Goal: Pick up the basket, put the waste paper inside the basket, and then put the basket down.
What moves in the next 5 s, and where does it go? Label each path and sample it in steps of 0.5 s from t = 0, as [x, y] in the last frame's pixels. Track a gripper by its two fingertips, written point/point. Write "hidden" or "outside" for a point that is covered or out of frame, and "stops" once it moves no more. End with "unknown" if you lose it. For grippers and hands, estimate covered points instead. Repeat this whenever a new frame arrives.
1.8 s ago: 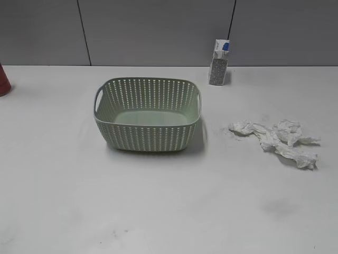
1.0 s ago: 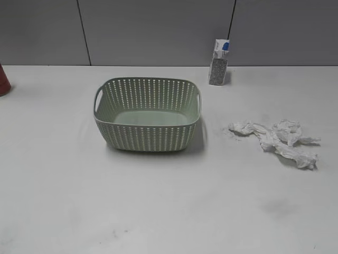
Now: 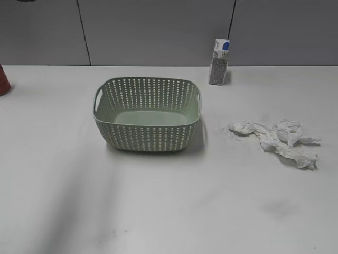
green perforated plastic basket: [147, 114] [147, 114] [147, 114] [148, 115] [134, 124] [104, 146] [113, 150] [122, 154] [127, 156] stops
long twisted white paper: [256, 133] [256, 133] [256, 133] [256, 133] [256, 133] [256, 133] [256, 133] [256, 133] [254, 129] [250, 120] [226, 108]
robot's left gripper: outside [89, 64]/[112, 69] [92, 103]/[113, 108] [108, 111]/[111, 112] [93, 113]/[93, 113] [56, 142]/[56, 142] [63, 141]/[63, 141] [81, 149]/[81, 149] stops
robot's right gripper: outside outside outside outside outside outside outside [268, 112]/[284, 105] [249, 129]/[261, 121] [248, 138]/[255, 134] [235, 102]/[236, 102]

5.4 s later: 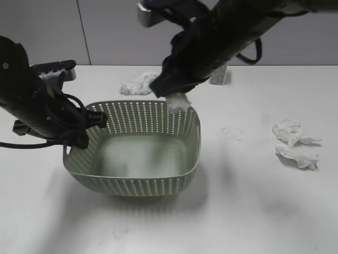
green perforated plastic basket: [133, 148] [127, 149] [126, 151] [126, 150] [126, 150] [126, 150] [126, 150] [126, 150] [126, 150] [127, 148] [128, 143]
long twisted white paper: [156, 91] [127, 156] [125, 160] [125, 160] [125, 160] [122, 161] [120, 162] [120, 162] [120, 162] [120, 161] [121, 157]
crumpled white paper piece: [297, 157] [297, 157] [297, 157] [287, 162] [266, 165] [212, 161] [158, 157] [158, 157] [158, 157] [159, 155] [162, 151]
crumpled white paper wad: [293, 133] [293, 133] [293, 133] [292, 133] [291, 134] [291, 134] [291, 134] [292, 134] [289, 128] [257, 124] [200, 131]
robot's left gripper: [87, 145]/[87, 145] [82, 146]/[82, 146] [80, 149]/[81, 149] [81, 148]/[81, 148] stops
robot's right gripper: [160, 91]/[161, 90] [176, 94]/[200, 82] [284, 135]/[312, 135] [283, 159]/[304, 160] [264, 168]/[265, 167] [173, 98]/[174, 97] [180, 89]/[207, 81] [269, 110]/[295, 107] [274, 137]/[285, 136] [222, 82]/[223, 82] [132, 111]/[155, 101]

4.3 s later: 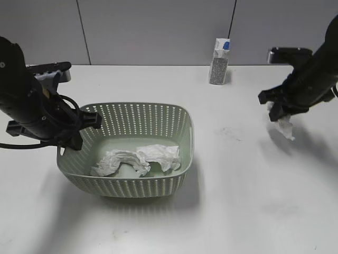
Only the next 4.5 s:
green perforated plastic basket: [126, 150] [128, 145] [129, 140] [142, 123] [153, 123] stops
long twisted white paper: [120, 162] [121, 159] [122, 155] [134, 138] [143, 136] stops
crumpled white paper piece: [158, 157] [161, 153] [163, 148] [172, 132] [177, 132] stops
crumpled white paper wad: [281, 121] [225, 128] [168, 134] [155, 124] [163, 125] stops
robot's left gripper: [81, 147]/[81, 147] [81, 146]/[81, 146] [81, 145]/[81, 145] [101, 118]/[101, 118] [109, 119]/[116, 119] [86, 92]/[119, 94] outside/[28, 58] outside outside outside
robot's right gripper: [270, 120]/[271, 120] [154, 77]/[157, 76] [155, 82]/[180, 72] [301, 63]/[328, 61] outside outside outside outside stops

